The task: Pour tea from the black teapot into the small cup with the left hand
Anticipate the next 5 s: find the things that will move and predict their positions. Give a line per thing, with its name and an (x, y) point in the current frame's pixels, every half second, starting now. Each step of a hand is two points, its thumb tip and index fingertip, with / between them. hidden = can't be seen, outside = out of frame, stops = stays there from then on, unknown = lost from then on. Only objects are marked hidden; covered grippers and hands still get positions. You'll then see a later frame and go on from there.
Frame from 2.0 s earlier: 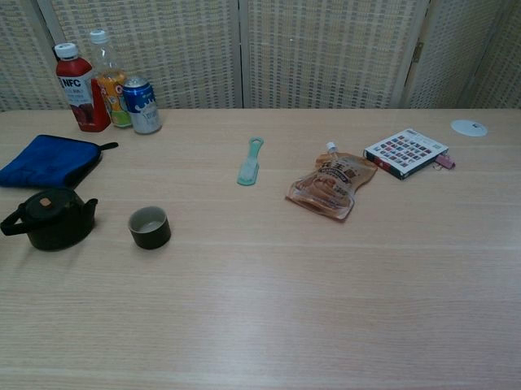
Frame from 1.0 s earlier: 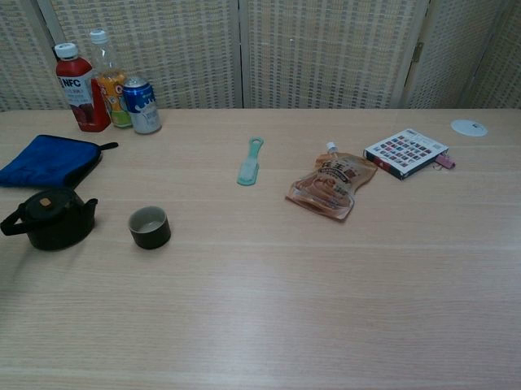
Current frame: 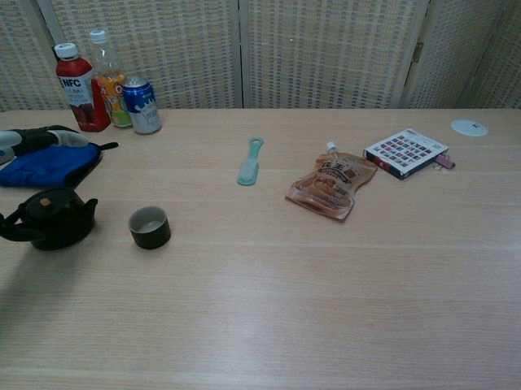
black teapot: (54, 219) (54, 219) (54, 213) (55, 203) stops
left robot hand: (44, 236)/(87, 142) (45, 236)/(85, 150) (37, 229)/(72, 149) (26, 219)/(59, 142) (13, 218)/(45, 145) (9, 228)/(35, 178) (15, 235)/(36, 191) (17, 238)/(37, 197) (19, 240)/(37, 200) (22, 242)/(39, 203) (22, 247)/(38, 206)

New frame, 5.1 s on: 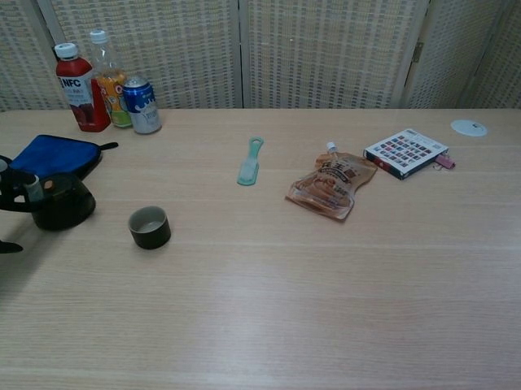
black teapot: (55, 202) (52, 204) (50, 206) (48, 209) (44, 214) (36, 218) (21, 218) (14, 209) (11, 198) (18, 193) (32, 190)
left robot hand: (22, 249)/(37, 206) (22, 255)/(38, 217) (19, 263)/(36, 225) (19, 268)/(29, 235) (26, 245)/(5, 230) (49, 179)/(1, 204) (38, 158)/(0, 183) (30, 152)/(0, 171) (25, 151)/(0, 164) (32, 141)/(0, 158) (46, 141)/(2, 156)

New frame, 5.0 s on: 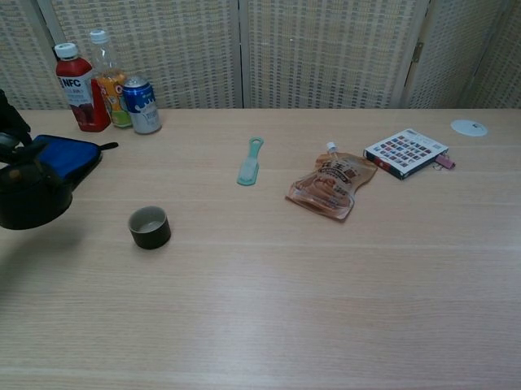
black teapot: (32, 190) (61, 184) (79, 181) (93, 182) (101, 181) (101, 177) (98, 174) (96, 173) (96, 175) (96, 174) (91, 168)
left robot hand: (46, 141)/(2, 156) (87, 141)/(41, 153) (112, 145)/(66, 152) (131, 158)/(86, 156) (143, 168)/(95, 161) (145, 169)/(96, 162) (142, 167)/(93, 161) (140, 167)/(91, 160) (139, 165)/(91, 159) (135, 156)/(87, 151) (118, 132)/(65, 131)

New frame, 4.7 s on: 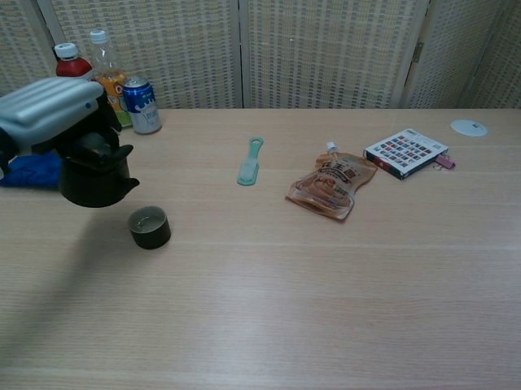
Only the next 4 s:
black teapot: (95, 173) (89, 165) (66, 172) (51, 189) (46, 203) (45, 209) (43, 216) stops
left robot hand: (132, 147)/(83, 145) (108, 122)/(54, 123) (74, 104)/(21, 133) (67, 123)/(11, 153) (67, 146)/(10, 171) (66, 155)/(11, 180) (62, 163)/(28, 192) (45, 136)/(42, 150) outside

